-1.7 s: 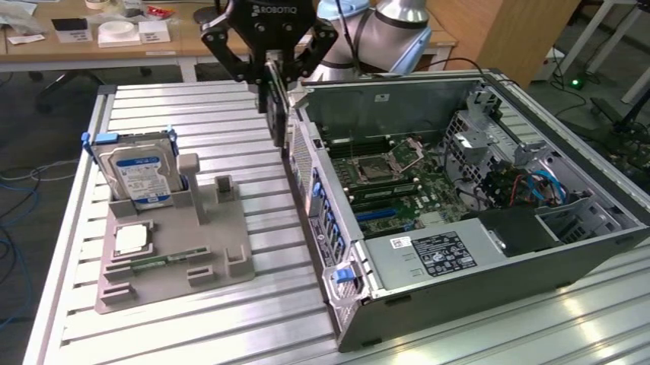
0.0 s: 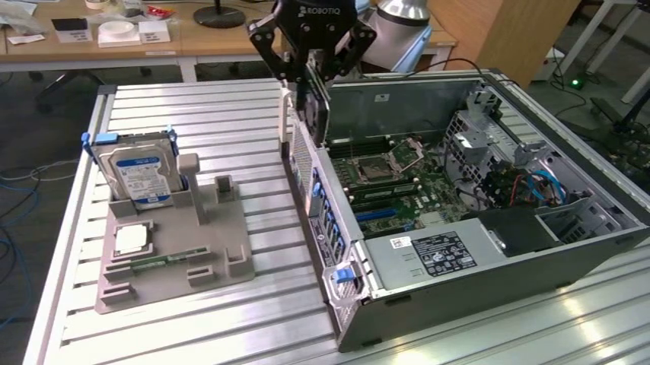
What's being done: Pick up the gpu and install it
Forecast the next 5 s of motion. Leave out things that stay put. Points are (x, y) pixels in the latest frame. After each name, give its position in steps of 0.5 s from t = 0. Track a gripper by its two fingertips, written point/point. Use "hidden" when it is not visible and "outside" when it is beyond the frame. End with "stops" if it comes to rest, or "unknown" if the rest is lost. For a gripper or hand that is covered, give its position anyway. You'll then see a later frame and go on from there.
graphics card with black fan: (314, 98) (325, 98) (336, 97) (347, 96) (358, 96) (372, 95) (385, 94) (398, 93) (410, 92) (420, 91) (432, 91)
gripper: (312, 108)/(298, 109) (324, 107)/(309, 108) (336, 106)/(322, 107) (346, 105)/(332, 106) (356, 105)/(342, 106) (368, 104)/(354, 105) (380, 103)/(367, 104) (393, 102)/(381, 103) (405, 102)/(393, 103) (417, 102)/(405, 103) (429, 101)/(417, 102)

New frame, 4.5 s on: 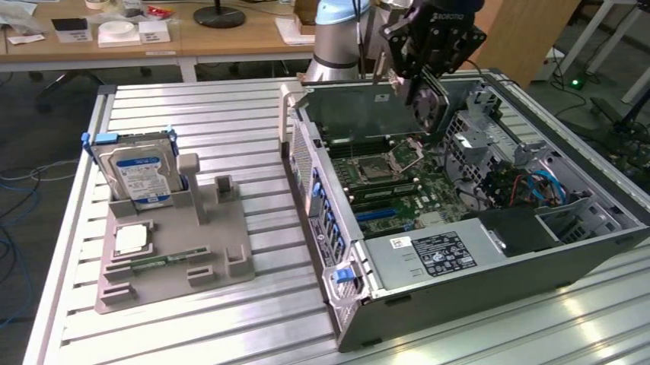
graphics card with black fan: (420, 91) (432, 91) (444, 90) (454, 90) stops
gripper: (417, 102)/(405, 103) (429, 101)/(417, 102) (442, 101)/(430, 102) (450, 101)/(439, 102) (457, 100)/(446, 101) stops

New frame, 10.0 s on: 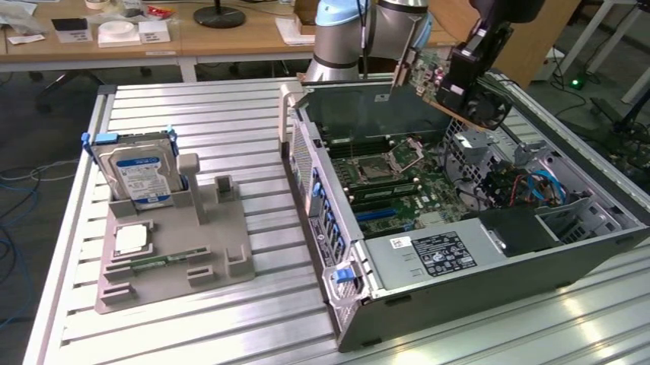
gripper: (457, 103)/(451, 108) (457, 104)/(452, 109) (458, 104)/(453, 110) (460, 107)/(455, 113) (460, 108)/(457, 115) (461, 109)/(457, 116) stops

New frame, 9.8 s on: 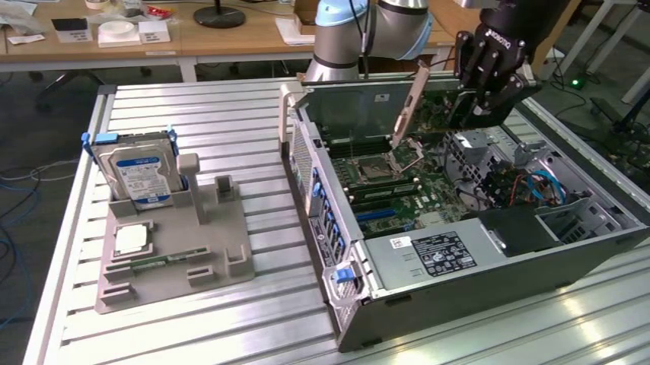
graphics card with black fan: (458, 106) (455, 113) (453, 119) (450, 124) (447, 128) (444, 130) (442, 132) (439, 134) (437, 135) (435, 137) (430, 140)
gripper: (458, 119)/(464, 128) (455, 125)/(462, 133) (453, 130)/(460, 139) (449, 134)/(456, 143) (447, 138)/(453, 146) (445, 140)/(451, 148) (442, 140)/(448, 148) (439, 143)/(445, 152) (439, 144)/(445, 153) (436, 146)/(441, 155) (434, 149)/(440, 157)

